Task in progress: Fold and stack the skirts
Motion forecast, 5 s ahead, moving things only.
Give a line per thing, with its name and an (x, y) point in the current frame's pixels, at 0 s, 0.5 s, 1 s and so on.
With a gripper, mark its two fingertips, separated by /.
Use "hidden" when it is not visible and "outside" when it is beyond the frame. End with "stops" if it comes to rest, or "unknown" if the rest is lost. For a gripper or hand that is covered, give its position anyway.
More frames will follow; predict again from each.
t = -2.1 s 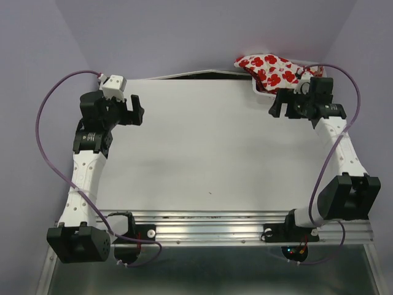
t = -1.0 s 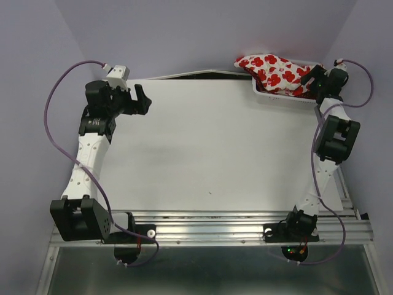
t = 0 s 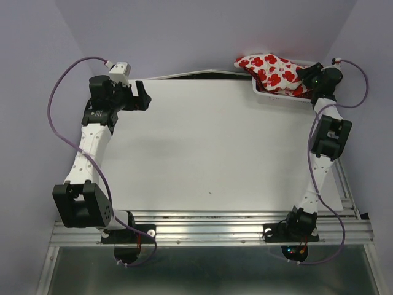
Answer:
white skirt with red flowers: (276, 74) (268, 74) (278, 76) (244, 109) (211, 145) (211, 145) (211, 145) (211, 145) (210, 143) (209, 139) (207, 134)
robot's left gripper: (131, 96)/(150, 98) (133, 96)/(151, 98) (130, 93)/(149, 95) (118, 92)/(138, 96) (125, 108)/(143, 116) (152, 155)/(155, 174) (156, 160)/(154, 178) (158, 157)/(157, 176) (157, 153)/(157, 173) (161, 160)/(157, 178) (169, 161)/(164, 179)
robot's right gripper: (297, 70)/(301, 74) (287, 65)/(287, 65) (296, 13)/(296, 13) (213, 86)/(213, 86) (194, 153)/(204, 144) (236, 167)/(244, 160) (245, 174)/(244, 162) (239, 172)/(233, 164) (235, 174)/(235, 174) (230, 150)/(230, 150) (231, 122)/(231, 122)

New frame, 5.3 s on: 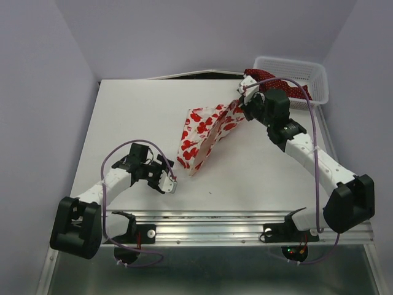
white skirt with red flowers: (206, 132) (213, 132) (217, 130) (218, 128) (219, 127) (222, 124) (221, 108) (218, 104) (213, 110) (197, 96) (183, 73)
robot's left gripper: (173, 163)/(168, 180) (189, 168)/(186, 179) (200, 167)/(197, 177) (200, 171)/(195, 181) (204, 171)/(201, 177) (207, 169)/(207, 169) (173, 111)/(173, 111) (163, 90)/(163, 90) (156, 92)/(156, 92) (143, 60)/(143, 60) (139, 86)/(139, 86)
robot's right gripper: (237, 102)/(237, 102) (239, 105)/(239, 105) (240, 105)/(240, 105) (243, 103)/(243, 103) (242, 104)/(242, 104) (245, 104)/(245, 104) (261, 88)/(261, 88) (267, 62)/(267, 62) (268, 65)/(268, 65) (243, 49)/(243, 49) (231, 74)/(231, 74)

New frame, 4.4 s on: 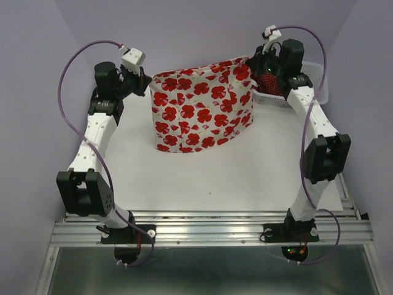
white skirt with red flowers: (201, 105) (182, 62) (186, 115) (187, 136) (190, 135) (200, 136) (197, 136) stops
robot's left gripper: (150, 77)/(150, 77) (132, 58)/(132, 58) (148, 151)/(152, 169) (145, 123)/(151, 129) (144, 124)/(149, 126) (157, 160)/(160, 163) (150, 138)/(156, 146) (126, 129)/(132, 138) (127, 129)/(132, 138) (127, 133)/(132, 144) (128, 133)/(131, 144)
robot's right gripper: (248, 60)/(248, 60) (234, 48)/(234, 48) (243, 148)/(249, 129) (228, 135)/(233, 129) (230, 146)/(234, 142) (240, 130)/(244, 124) (223, 141)/(228, 133) (202, 186)/(205, 179) (198, 192)/(201, 184) (200, 188)/(203, 181) (203, 186)/(205, 180)

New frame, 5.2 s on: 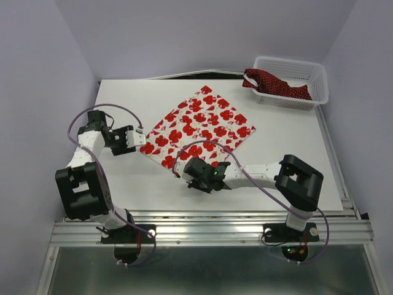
white skirt with red flowers: (196, 136) (196, 139) (191, 143) (186, 148) (185, 145) (188, 142) (191, 141) (193, 141) (194, 142) (189, 154) (189, 155)
robot's left gripper: (129, 138)/(130, 150) (143, 155)/(141, 161) (145, 155)/(145, 155) (131, 152)/(131, 152) (143, 110)/(143, 110) (177, 98)/(177, 98) (173, 94)/(181, 110) (144, 95)/(160, 104) (146, 131)/(156, 132) (161, 108)/(165, 108) (158, 96)/(171, 100)
robot's right gripper: (203, 184)/(203, 184) (202, 186)/(202, 186) (202, 186)/(202, 186) (193, 196)/(193, 196) (206, 163)/(206, 163) (225, 156)/(225, 156) (224, 163)/(228, 161) (227, 150)/(233, 147) (224, 152)/(225, 151) (209, 179)/(212, 179) (215, 150)/(222, 149)

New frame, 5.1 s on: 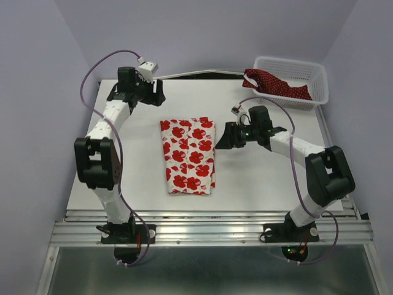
robot's left gripper: (153, 94)/(166, 99) (151, 113)/(164, 116) (149, 111)/(162, 113) (150, 114)/(162, 115) (145, 114)/(158, 115) (143, 118)/(156, 121) (147, 126)/(159, 128) (148, 130)/(159, 132) (150, 129)/(162, 132) (146, 138)/(157, 137) (151, 139)/(159, 138)
robot's right gripper: (215, 148)/(222, 146) (209, 131)/(217, 130) (209, 128)/(209, 128) (204, 118)/(204, 118) (199, 122)/(203, 122) (204, 125)/(214, 126) (207, 142)/(213, 144) (205, 144)/(211, 147) (206, 147)/(210, 149) (206, 147)/(206, 147) (206, 151)/(206, 151)

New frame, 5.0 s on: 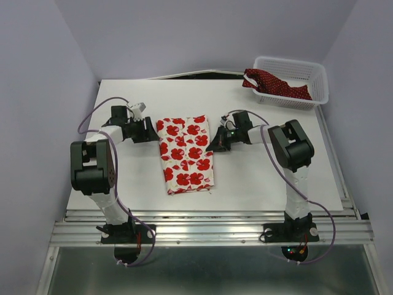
robot's left gripper: (151, 139)/(159, 138) (158, 141)/(170, 142) (158, 143)/(167, 143) (164, 145)/(164, 145) (160, 144)/(160, 144) (154, 146)/(157, 145) (145, 138)/(156, 141) (177, 157)/(180, 174) (184, 186)/(184, 201) (185, 182)/(185, 186) (188, 187)/(188, 187)
robot's right gripper: (206, 151)/(206, 151) (203, 148)/(205, 150) (200, 148)/(204, 153) (200, 148)/(205, 153) (200, 147)/(205, 153) (199, 147)/(205, 153) (203, 150)/(208, 153) (197, 153)/(201, 153) (194, 166)/(197, 167) (193, 166)/(196, 167) (190, 160)/(195, 161)

